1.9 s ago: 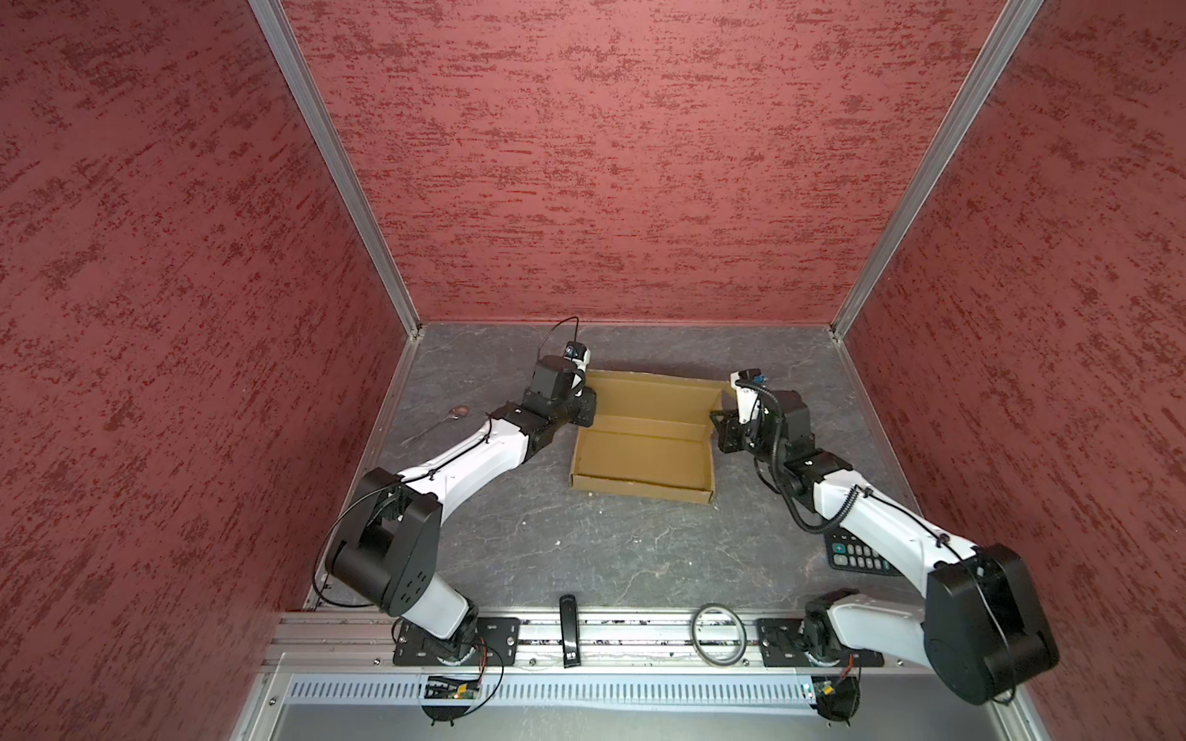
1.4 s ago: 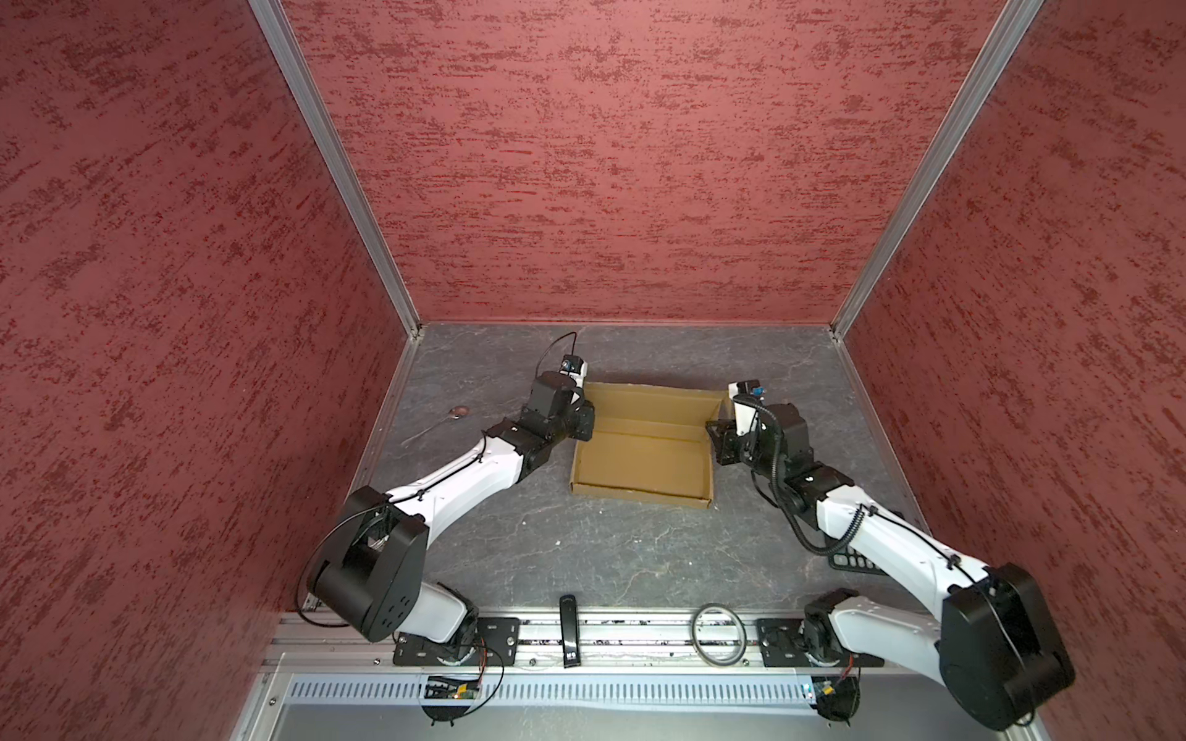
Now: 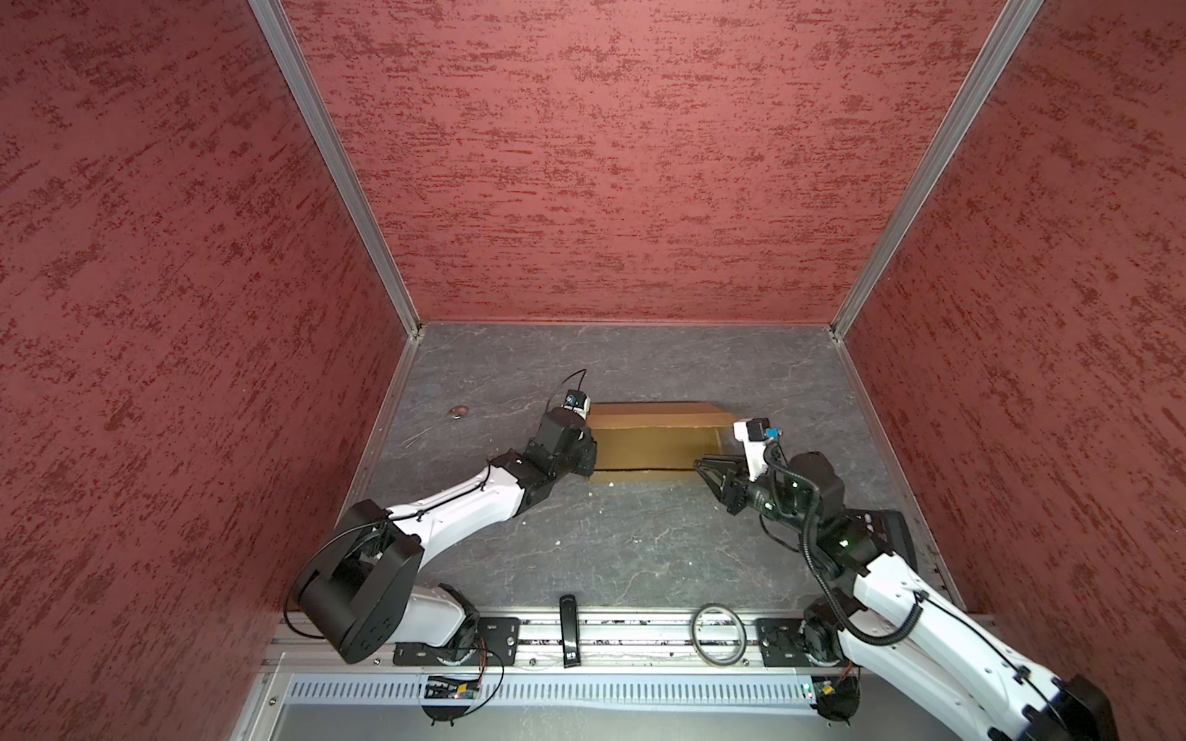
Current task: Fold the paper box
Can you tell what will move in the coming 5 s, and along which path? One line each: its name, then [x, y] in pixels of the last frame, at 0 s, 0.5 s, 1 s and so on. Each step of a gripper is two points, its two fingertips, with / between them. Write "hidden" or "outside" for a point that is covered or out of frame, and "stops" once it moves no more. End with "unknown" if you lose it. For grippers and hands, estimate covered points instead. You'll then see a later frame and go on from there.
robot's left gripper: [583, 439]/[592, 441] [582, 443]/[591, 445] [581, 447]/[594, 450] [572, 456]/[591, 460] [546, 464]/[576, 468] [522, 443]/[555, 439] [549, 438]/[578, 435] [566, 443]/[592, 440] [577, 440]/[597, 438] stops
robot's right gripper: [693, 465]/[700, 460] [692, 394]/[702, 391] [666, 410]/[675, 407] [663, 414]/[672, 412] [660, 417]/[669, 415] [658, 434]/[667, 432] [659, 449]/[667, 447] [659, 455]/[668, 453] stops

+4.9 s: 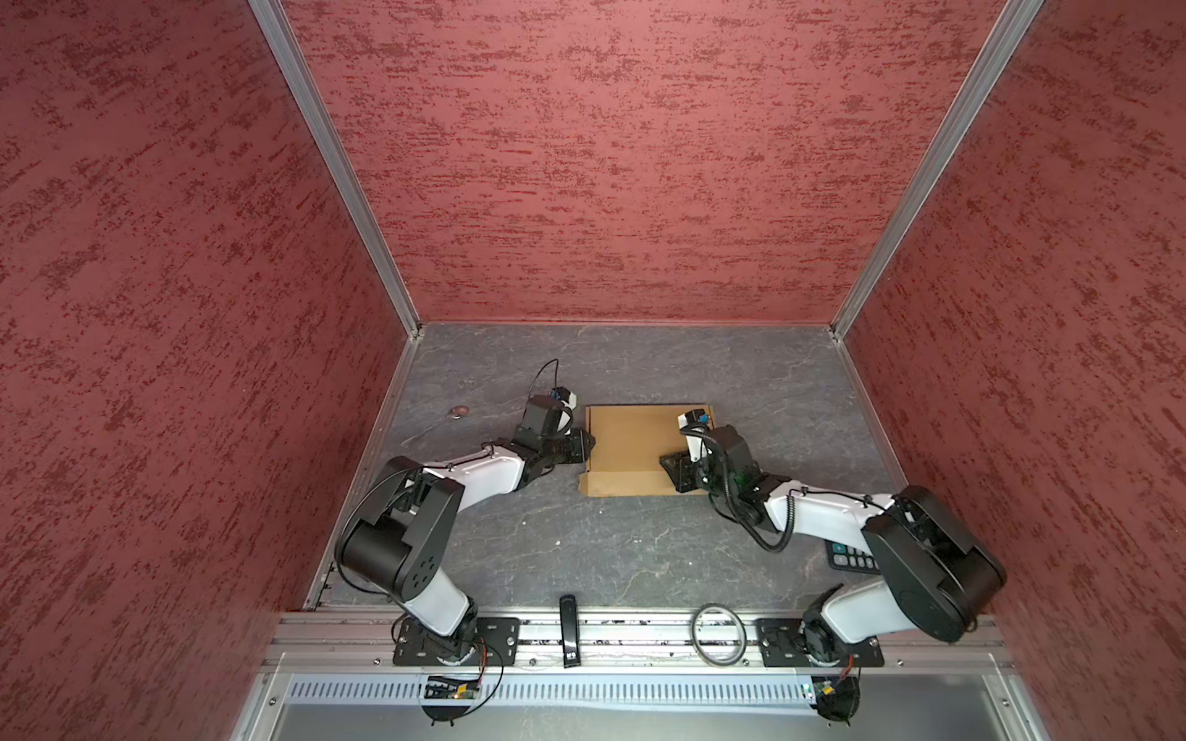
robot's right gripper: [660, 460]/[669, 459] [660, 449]/[670, 447] [662, 447]/[673, 444] [661, 445]/[673, 442] [676, 434]/[699, 431] [697, 424]/[722, 427] [701, 436]/[725, 443] [693, 434]/[715, 443] [684, 433]/[700, 444] [678, 428]/[690, 440] [679, 417]/[690, 430]

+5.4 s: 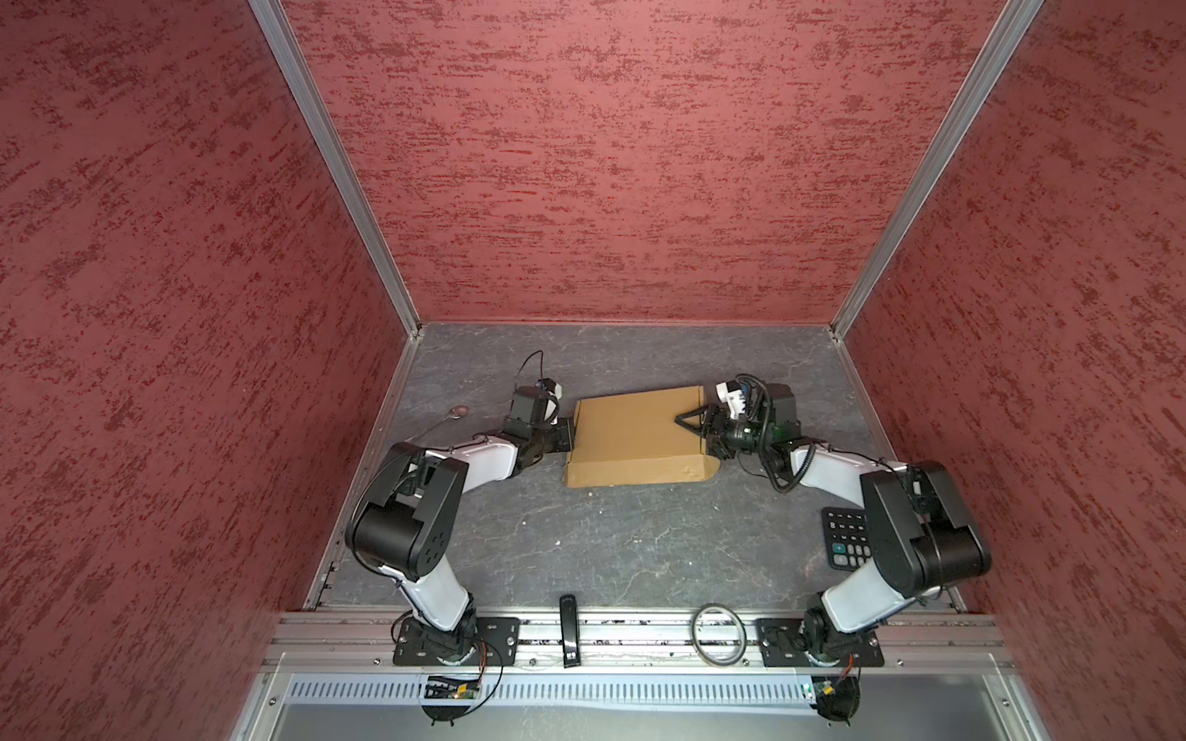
brown cardboard box: [639, 437] [641, 437] [645, 433] [645, 432] [645, 430] [645, 430] [644, 430] [649, 415] [654, 394] stops
robot's left gripper: [573, 431]/[573, 431] [575, 425]/[575, 424] [581, 421]/[582, 421] [581, 419]/[583, 419] [575, 419]/[583, 419] [568, 418]/[584, 418] [554, 388]/[577, 385] [527, 369]/[548, 355] [562, 387]/[575, 379] [585, 383]/[596, 377] [606, 377]/[615, 373]
robot's right gripper: [678, 418]/[689, 434] [675, 420]/[686, 438] [673, 417]/[683, 434] [674, 416]/[682, 430] [675, 417]/[681, 429] [675, 418]/[681, 429] [673, 418]/[680, 428] [679, 400]/[686, 408] [694, 379]/[697, 386] stops

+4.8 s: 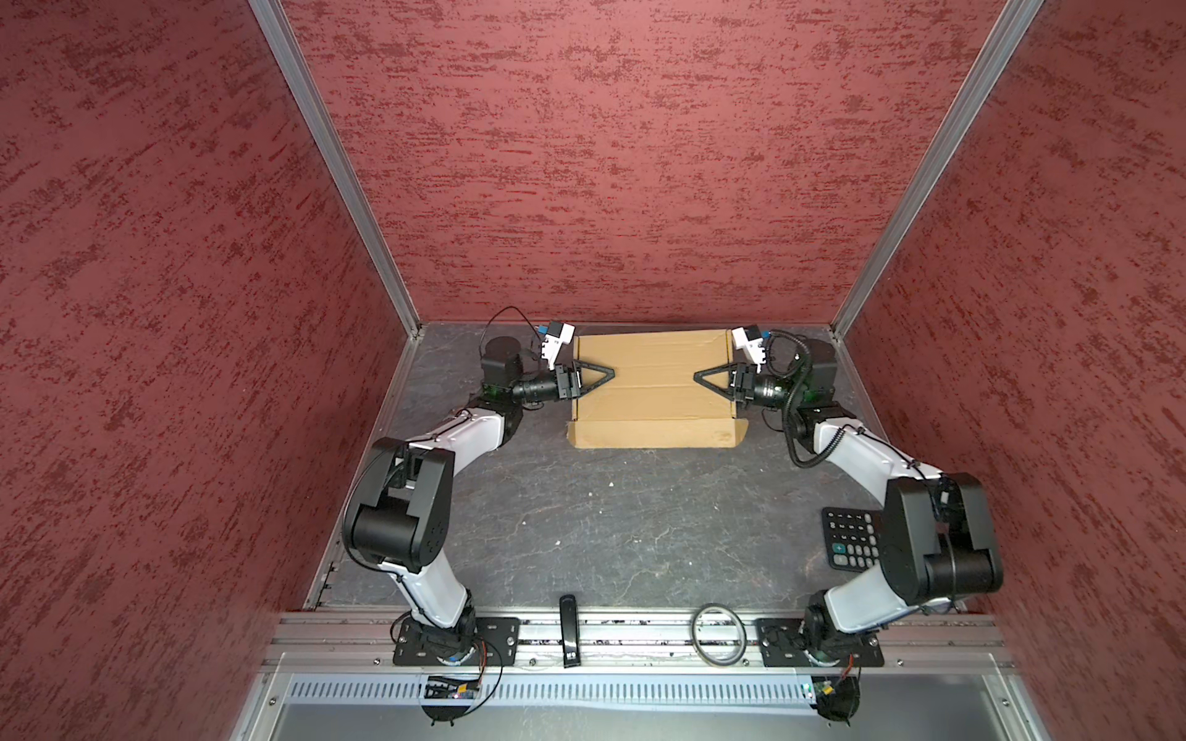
brown cardboard box: [656, 391] [655, 388] [655, 386] [654, 383] [651, 381] [646, 380] [636, 373] [618, 355] [616, 363] [617, 389] [612, 402]
robot's left gripper: [604, 378]/[613, 374] [606, 377]/[613, 373] [607, 377]/[613, 374] [608, 375]/[613, 373] [608, 369]/[610, 367] [603, 367]/[605, 365] [591, 361]/[593, 359] [573, 353]/[575, 342] [570, 373]/[573, 352] [567, 391]/[572, 368] [559, 407]/[565, 384]
robot's right gripper: [695, 376]/[695, 381] [695, 371]/[694, 376] [695, 369]/[693, 375] [696, 367]/[693, 372] [697, 364]/[693, 370] [698, 361]/[692, 368] [702, 358]/[703, 365] [737, 347]/[748, 351] [737, 383]/[759, 376] [718, 423]/[743, 400] [689, 449]/[708, 416]

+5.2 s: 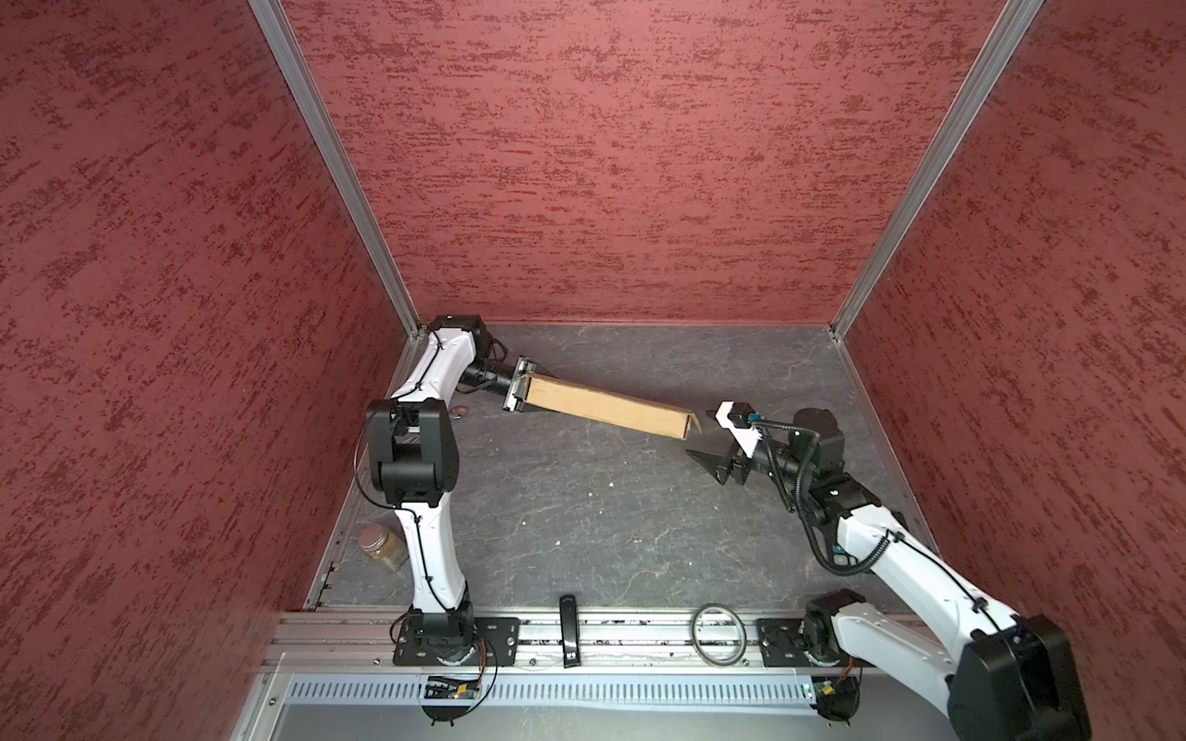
brown cardboard box: [610, 408] [619, 413] [626, 415] [626, 415] [625, 415] [623, 415] [622, 412] [630, 413] [646, 418] [654, 419] [658, 417]
robot's left gripper: [560, 409]/[567, 386] [569, 411]/[577, 388] [577, 415]/[585, 392] [580, 415]/[588, 392] [580, 416]/[588, 393] [578, 416]/[585, 393] [574, 414]/[581, 387] [564, 404]/[571, 374] [525, 381]/[529, 352] [515, 379]/[525, 354] [513, 362]/[526, 338]
robot's right gripper: [686, 451]/[704, 415] [675, 448]/[691, 410] [668, 448]/[683, 410] [665, 443]/[678, 409] [665, 442]/[676, 411] [664, 441]/[675, 412] [664, 437]/[674, 409] [665, 435]/[676, 407] [670, 434]/[682, 407] stops

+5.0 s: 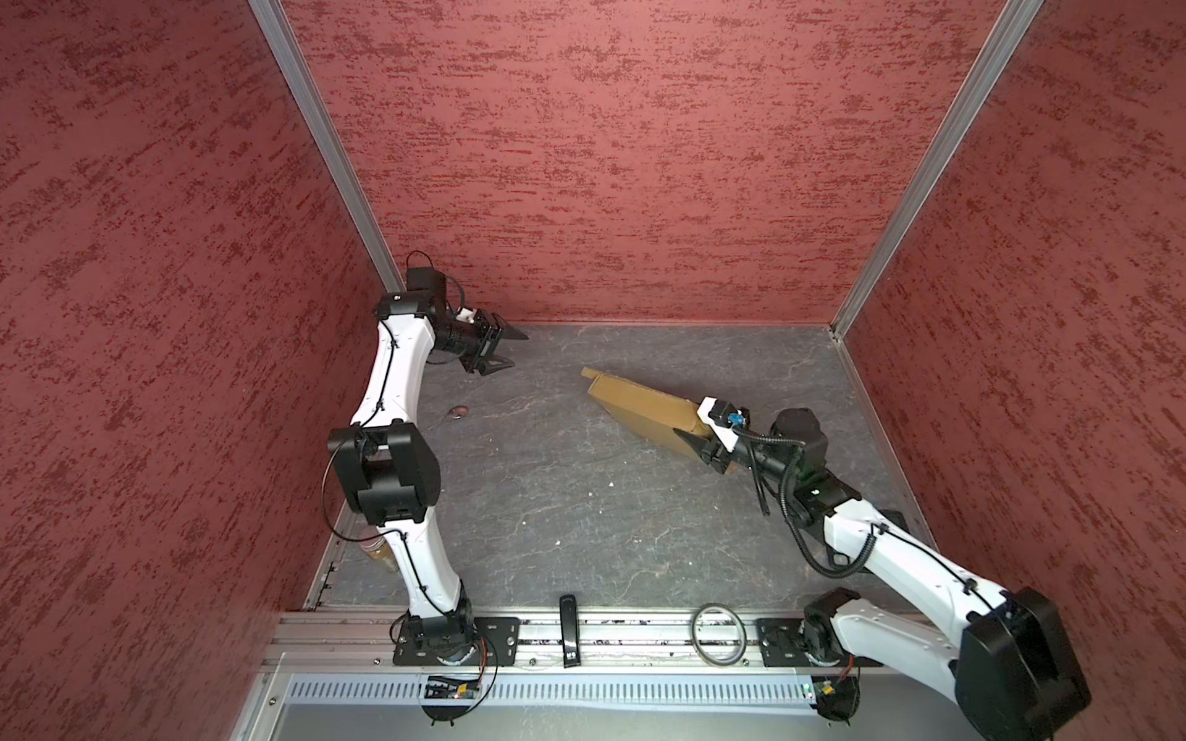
robot's left gripper: [513, 362]/[526, 338] [546, 345]/[561, 329] [562, 346]/[578, 343] [582, 346]/[594, 351] [607, 350]/[614, 359] [607, 354]/[612, 360] [613, 356]/[616, 360] stops
robot's right gripper: [675, 429]/[688, 407] [684, 432]/[699, 413] [690, 440]/[705, 423] [690, 445]/[705, 429] stops

